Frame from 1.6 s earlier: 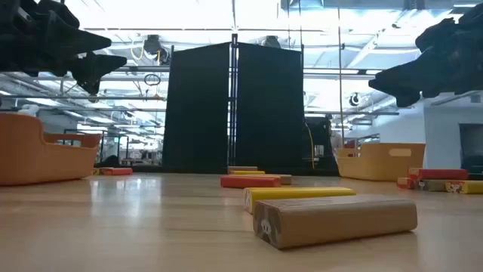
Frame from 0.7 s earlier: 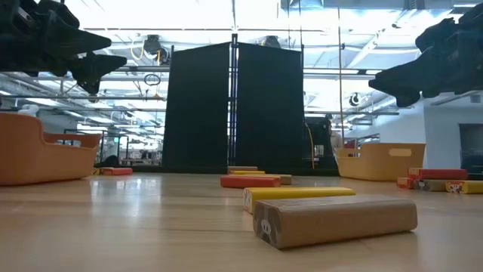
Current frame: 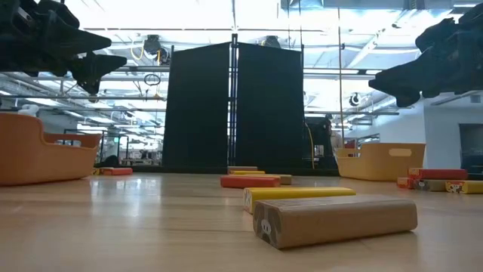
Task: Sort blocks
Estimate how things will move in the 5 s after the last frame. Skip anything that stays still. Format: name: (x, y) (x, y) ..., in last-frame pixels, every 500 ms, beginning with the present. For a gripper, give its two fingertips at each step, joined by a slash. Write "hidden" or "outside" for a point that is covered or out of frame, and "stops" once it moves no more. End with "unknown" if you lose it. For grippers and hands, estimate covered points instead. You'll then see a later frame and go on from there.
robot's right gripper: (375, 77)/(369, 84) (375, 77)/(369, 84) (375, 77)/(369, 84) (375, 77)/(369, 84) (375, 77)/(369, 84) (375, 77)/(369, 84) (375, 72)/(369, 79) (375, 72)/(368, 79) (375, 60)/(368, 69) (362, 56)/(356, 66) (332, 56)/(329, 66)

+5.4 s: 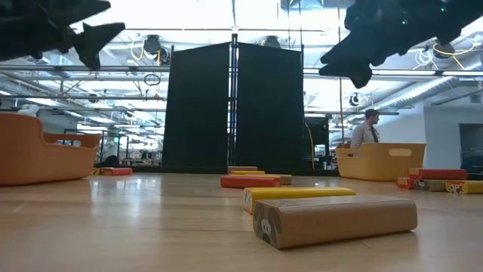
robot's left gripper: (124, 23)/(110, 3) (161, 12)/outside (244, 15)/(239, 5) (317, 71)/(321, 67) (390, 110)/(409, 103) (403, 145)/(428, 141) (412, 156)/(439, 153) (411, 161)/(437, 160) (409, 167)/(435, 166) (413, 173)/(439, 173) (418, 172)/(434, 173)
robot's right gripper: (321, 61)/(319, 72) (336, 71)/(335, 81) (400, 107)/(392, 115) (435, 116)/(424, 124) (468, 132)/(461, 135) (457, 128)/(452, 130) (448, 118)/(444, 122) (447, 117)/(445, 122) (447, 117)/(445, 122) (442, 116)/(440, 121) (442, 116)/(440, 121)

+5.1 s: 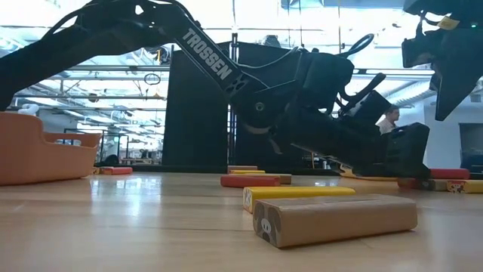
red wooden block: (440, 174) (437, 151) (349, 122) (217, 69) (126, 88) (35, 107) (50, 122) (35, 131) hidden hidden hidden
robot's left gripper: (419, 172)/(433, 173) (411, 146)/(422, 146) (329, 109)/(333, 108) (206, 61)/(208, 59) (105, 69)/(110, 68) (24, 92)/(27, 91) (46, 105)/(44, 106) (39, 104)/(30, 106) (80, 71)/(75, 63) (173, 53)/(163, 43) (269, 94)/(264, 89)
robot's right gripper: (442, 116)/(440, 121) (433, 113)/(432, 118) (408, 105)/(405, 110) (360, 67)/(356, 75) (292, 33)/(287, 44) (248, 39)/(246, 51) (247, 40)/(246, 52) (247, 39)/(245, 51) (247, 40)/(246, 52) (278, 52)/(274, 64) (322, 32)/(311, 50)

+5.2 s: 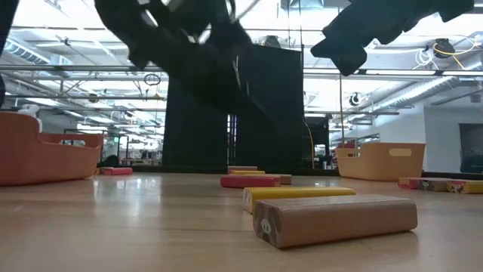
red wooden block: (251, 181) (251, 181) (250, 181) (249, 179) (238, 119) (176, 68) (113, 76) (70, 105) (45, 123) hidden hidden
robot's left gripper: (272, 128)/(269, 127) (277, 177)/(272, 182) (265, 190)/(258, 194) (263, 191)/(260, 192) (260, 118)/(258, 116) (195, 58)/(193, 53) (64, 86)/(67, 82) (63, 107)/(67, 106) (54, 139)/(60, 140) (53, 139)/(61, 140) (61, 128)/(72, 129)
robot's right gripper: (322, 36)/(312, 53) (322, 37)/(312, 53) (322, 37)/(312, 53) (322, 37)/(311, 53) (322, 38)/(312, 53) (315, 47)/(307, 61) (313, 49)/(305, 61) (311, 50)/(303, 61) (279, 51)/(279, 60) (247, 75)/(252, 82) (249, 82)/(249, 82)

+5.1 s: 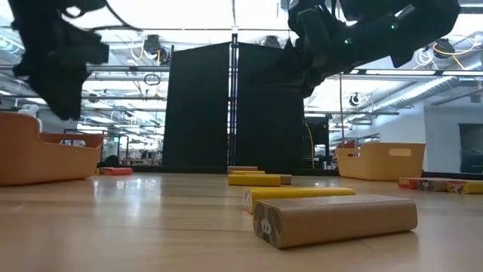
red wooden block: (118, 172) (118, 172) (118, 172) (118, 172) (118, 172) (118, 172) (127, 164) (138, 154) (142, 98) (85, 79) (42, 96)
robot's left gripper: (68, 118)/(79, 118) (98, 91)/(109, 91) (120, 113)/(131, 113) (123, 148)/(134, 149) (119, 158)/(130, 159) (118, 172)/(128, 173) (123, 173)/(128, 173) (141, 161)/(144, 161) (155, 86)/(157, 82) (95, 68)/(98, 62) (54, 104)/(56, 100)
robot's right gripper: (250, 82)/(250, 83) (251, 87)/(251, 87) (253, 93)/(253, 93) (257, 103)/(257, 103) (260, 108)/(260, 108) (260, 108)/(260, 108) (260, 108)/(260, 108) (260, 108)/(260, 108) (256, 102)/(256, 102) (252, 93)/(252, 93) (252, 92)/(252, 92)

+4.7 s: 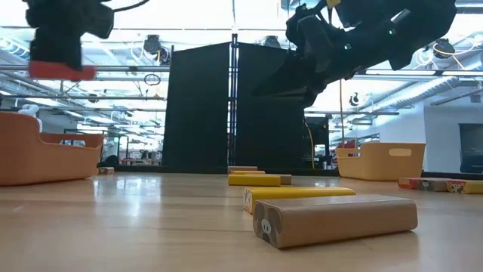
red wooden block: (62, 71) (29, 113) (27, 121) hidden hidden hidden hidden hidden hidden hidden hidden
robot's left gripper: (74, 80)/(77, 74) (42, 119)/(43, 117) (38, 128)/(40, 126) (38, 127)/(38, 124) (96, 79)/(93, 63) (24, 25)/outside outside outside outside outside outside
robot's right gripper: (252, 93)/(252, 93) (252, 91)/(252, 91) (252, 91)/(252, 91) (252, 91)/(252, 91) (252, 91)/(252, 91) (252, 90)/(252, 90) (251, 85)/(251, 85) stops

